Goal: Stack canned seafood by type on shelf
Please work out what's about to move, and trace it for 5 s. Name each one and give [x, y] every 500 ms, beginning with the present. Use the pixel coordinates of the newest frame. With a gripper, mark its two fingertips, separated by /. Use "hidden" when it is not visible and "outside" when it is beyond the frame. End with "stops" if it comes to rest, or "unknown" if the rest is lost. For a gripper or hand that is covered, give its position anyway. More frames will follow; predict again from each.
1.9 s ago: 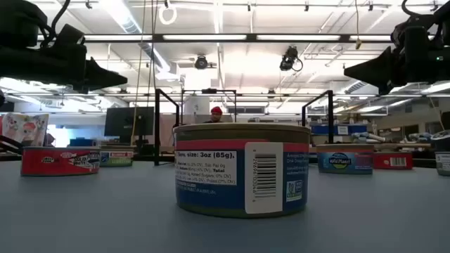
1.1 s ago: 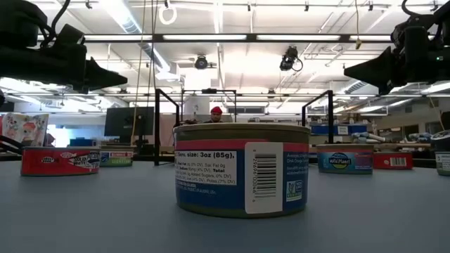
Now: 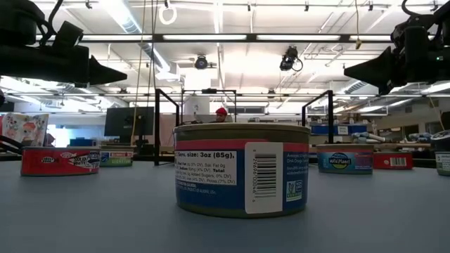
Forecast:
robot's left gripper: [127, 77]/[127, 77] [127, 54]/[127, 53] [135, 77]/[134, 77] [162, 79]/[161, 78] [201, 57]/[201, 57] [204, 17]/[203, 16] [210, 26]/[209, 25] [216, 37]/[216, 36] [220, 42]/[220, 41] [223, 57]/[223, 56] [249, 50]/[248, 49]

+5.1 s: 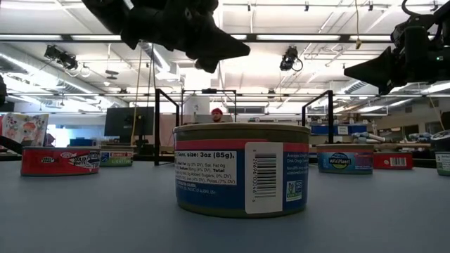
blue Wild Planet can: [345, 159] [345, 159] [345, 159] [345, 159] [345, 159] [345, 159] [345, 159] [345, 159] [345, 159] [342, 159] [332, 154]
robot's left gripper: [249, 51]/[249, 50] [240, 61]/[240, 61] [242, 57]/[241, 57] [248, 42]/[248, 42] [274, 81]/[274, 81] [306, 102]/[306, 102] [331, 109]/[331, 109] [326, 131]/[326, 133] [326, 143]/[324, 150] [323, 147]/[321, 152] [324, 150]/[324, 150]

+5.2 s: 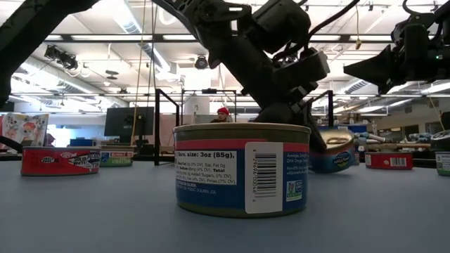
blue Wild Planet can: [328, 152] [330, 158] [330, 159] [330, 159] [329, 159] [321, 153] [314, 144] [312, 130] [309, 125] [313, 126] [309, 140]
robot's left gripper: [321, 151]/[320, 151] [316, 134]/[316, 134] [313, 131]/[310, 135] [316, 145]/[313, 150] [318, 152]/[316, 154] [315, 140]/[315, 140] [313, 124]/[313, 124] [311, 108]/[311, 108] [308, 96]/[308, 96] [314, 89]/[314, 89] [307, 113]/[307, 113]

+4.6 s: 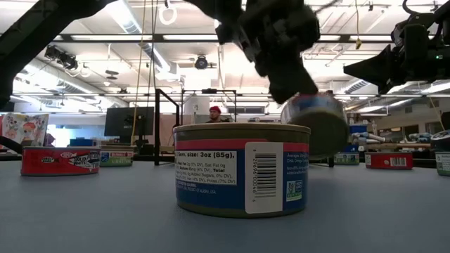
blue Wild Planet can: [314, 126] [308, 143] [307, 146] [307, 147] [307, 147] [307, 147] [312, 147] [314, 147] [303, 130] [291, 114] hidden
robot's left gripper: [313, 95]/[313, 95] [307, 114]/[307, 114] [305, 123]/[306, 121] [304, 115]/[305, 110] [305, 114]/[304, 114] [301, 118]/[301, 119] [305, 123]/[308, 123] [307, 127]/[310, 127] [299, 125]/[302, 128] [279, 90]/[281, 97] [254, 104]/[257, 112]

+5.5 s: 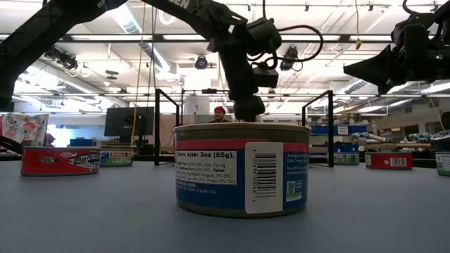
robot's left gripper: [249, 119]/[251, 128] [247, 122]/[249, 133] [243, 115]/[245, 126] [236, 114]/[237, 119] [251, 111]/[251, 111] [267, 106]/[267, 106] [260, 103]/[260, 103] [259, 111]/[259, 111] [244, 116]/[244, 116] [236, 127]/[236, 127] [236, 130]/[236, 130]

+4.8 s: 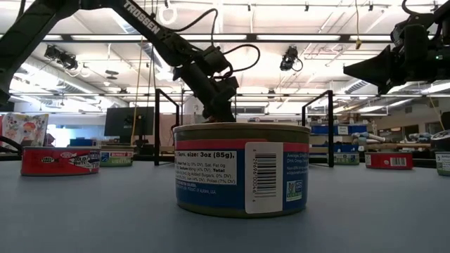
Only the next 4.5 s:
robot's left gripper: [237, 129]/[237, 129] [237, 130]/[237, 130] [244, 126]/[244, 126] [236, 132]/[236, 132] [224, 133]/[224, 133] [206, 133]/[206, 133] [195, 132]/[195, 132] [190, 132]/[190, 132] [210, 122]/[210, 122] [219, 125]/[219, 125]

